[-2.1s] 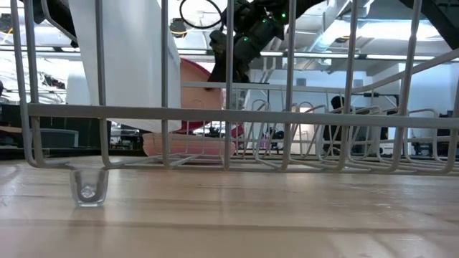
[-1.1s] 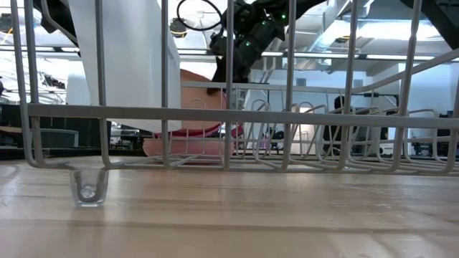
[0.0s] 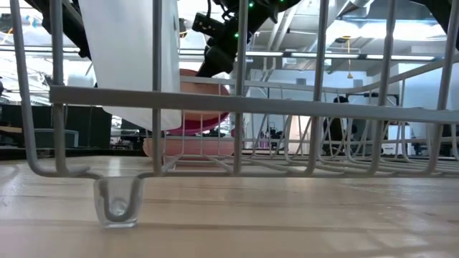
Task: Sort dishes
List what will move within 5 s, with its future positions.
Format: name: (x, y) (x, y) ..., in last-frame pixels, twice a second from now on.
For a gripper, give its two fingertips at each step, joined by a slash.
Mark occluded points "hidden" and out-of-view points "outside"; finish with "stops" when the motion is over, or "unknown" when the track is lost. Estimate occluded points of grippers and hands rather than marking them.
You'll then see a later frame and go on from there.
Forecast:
orange plate: (186, 97) (186, 94) (189, 90) (188, 90) (187, 88) (189, 85) hidden hidden hidden hidden hidden
magenta plate: (186, 102) (186, 101) (188, 98) (188, 98) (186, 97) (186, 97) (185, 99) (184, 102) (189, 117) (185, 130) (173, 132)
stack of pink plates: (189, 150) (189, 150) (189, 150) (189, 150) (189, 150) (189, 150) (189, 150) (189, 150) (188, 150) (187, 150) (179, 151)
robot's left gripper: (148, 100)/(149, 99) (149, 101)/(150, 99) (150, 100)/(151, 98) (150, 99)/(151, 98) (150, 100)/(151, 99) (149, 97)/(150, 96) (150, 95)/(151, 94) (152, 101)/(154, 100) (156, 119)/(157, 119) (147, 129)/(151, 126) (134, 127)/(139, 123)
robot's right gripper: (200, 80)/(200, 79) (199, 77)/(200, 76) (194, 68)/(196, 62) (193, 65)/(194, 62) (193, 63)/(193, 63) (197, 51)/(197, 51) (212, 19)/(212, 19) outside outside outside outside

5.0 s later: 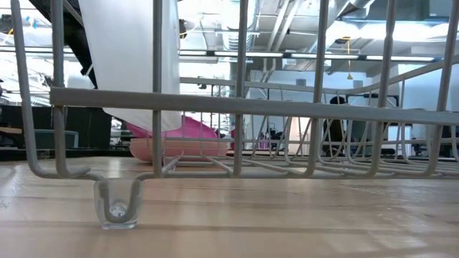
orange plate: hidden hidden hidden hidden hidden hidden hidden hidden (276, 0) (287, 1) (292, 3)
wire dish rack with white holder: (254, 98) (254, 98) (254, 98) (254, 98) (255, 99) (256, 99) (271, 102) (285, 105) stops
robot's left gripper: (134, 127)/(139, 123) (137, 118)/(144, 113) (157, 70)/(159, 61) (119, 57)/(109, 40) (133, 57)/(126, 46) (153, 67)/(149, 58) (179, 78)/(180, 73) (199, 77)/(201, 74) (194, 25)/(194, 16) outside outside
robot's right gripper: outside outside outside outside outside outside outside outside (316, 10)/(316, 10) (325, 13)/(325, 13) (321, 26)/(321, 26)

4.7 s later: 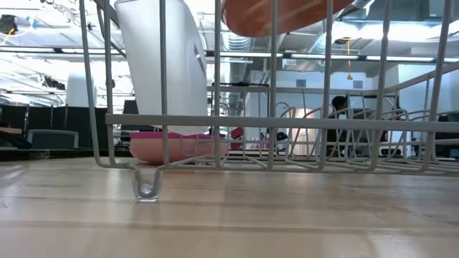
orange plate: (289, 1) (294, 4) (283, 0) (279, 0) (275, 0) (266, 0) (255, 1) (258, 6) (261, 29) (264, 57) (263, 68)
robot's right gripper: (324, 19)/(324, 19) (319, 28)/(319, 28) (306, 14)/(306, 14) (304, 15)/(304, 16) (294, 17)/(294, 22) outside outside outside outside outside outside

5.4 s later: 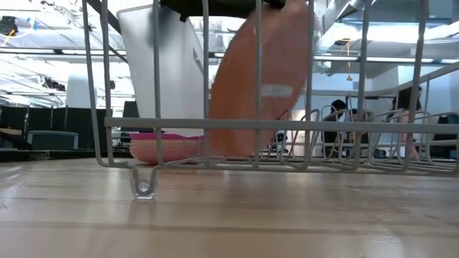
orange plate: (263, 77) (195, 128) (70, 169) (70, 169) (70, 169) (70, 169) (70, 169) (40, 159) (44, 59) hidden hidden
wire dish rack with white holder: (281, 106) (286, 106) (299, 107) stops
robot's left gripper: (271, 10)/outside (284, 16)/(292, 3) outside (187, 14)/(190, 6) (116, 27)/(115, 21) (1, 111)/outside (26, 166)/outside outside outside outside outside

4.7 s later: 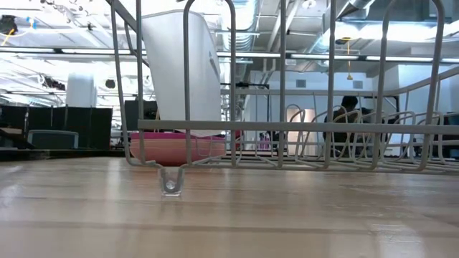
orange plate: hidden hidden (264, 0) (278, 19) (289, 34) (295, 42) (300, 47) (311, 57) (302, 74) (303, 76) (305, 78)
wire dish rack with white holder: (299, 107) (299, 107) (299, 107) (299, 107) (303, 107) (312, 106) (317, 106) (326, 105) stops

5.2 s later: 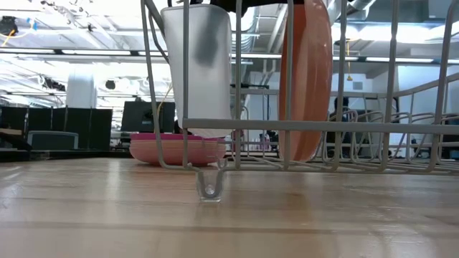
orange plate: (306, 79) (307, 79) (309, 79) (311, 80) (315, 86) (320, 93) stops
robot's left gripper: outside outside outside outside outside outside outside (157, 64)/(159, 62) (149, 112)/(145, 114) (148, 123)/(139, 126) (144, 135)/(132, 139)
robot's right gripper: outside outside outside outside outside outside outside outside/(337, 0) (332, 3)/(331, 4) (331, 5)/(331, 5) (329, 7)/(329, 7)

